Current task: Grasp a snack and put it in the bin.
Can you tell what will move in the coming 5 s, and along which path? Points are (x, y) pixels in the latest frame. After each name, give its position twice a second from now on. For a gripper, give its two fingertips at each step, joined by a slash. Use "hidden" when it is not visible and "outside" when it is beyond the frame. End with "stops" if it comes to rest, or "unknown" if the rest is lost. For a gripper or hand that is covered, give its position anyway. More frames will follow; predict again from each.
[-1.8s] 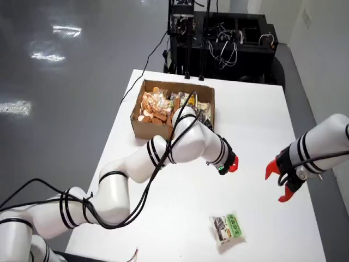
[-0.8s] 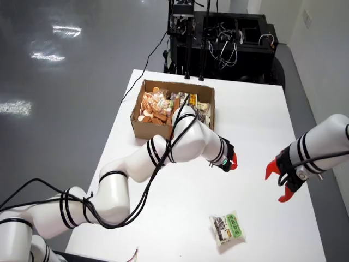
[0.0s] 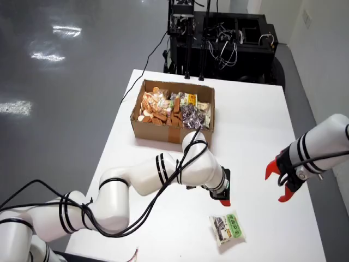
left gripper: (230, 206)/(227, 187) (229, 230)/(226, 207) (229, 240)/(226, 215) (230, 241)/(227, 217) (228, 240)/(225, 215) (228, 238)/(224, 215) (228, 241)/(224, 217) (228, 243)/(224, 218) (228, 245)/(224, 220) (227, 245)/(222, 220) (228, 238)/(224, 214)

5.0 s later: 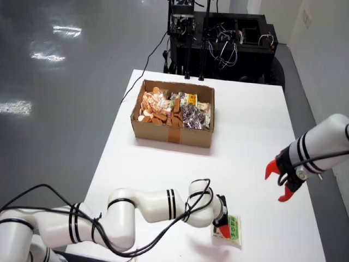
green and white snack packet: (227, 229) (227, 229) (227, 229) (226, 227) (225, 224) (221, 210) (213, 180) (205, 150) (198, 125) (194, 106) (191, 112)
left gripper: (228, 238)/(224, 214) (228, 239)/(224, 215) (227, 240)/(224, 215) (226, 239)/(223, 216) (224, 234)/(223, 218) (221, 216)/(220, 208) (213, 185)/(213, 177) (205, 154)/(206, 146) (196, 128)/(199, 121) (191, 109)/(195, 100) (186, 108)/(192, 92)

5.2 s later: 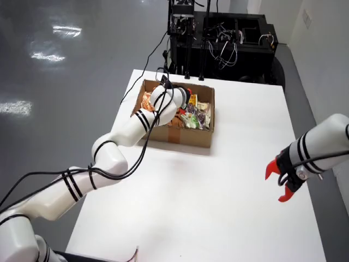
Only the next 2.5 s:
left gripper: (184, 113)/(191, 92) (184, 119)/(192, 100) (188, 126)/(196, 109) (198, 146)/(205, 131) (201, 167)/(208, 154) (208, 196)/(215, 182)

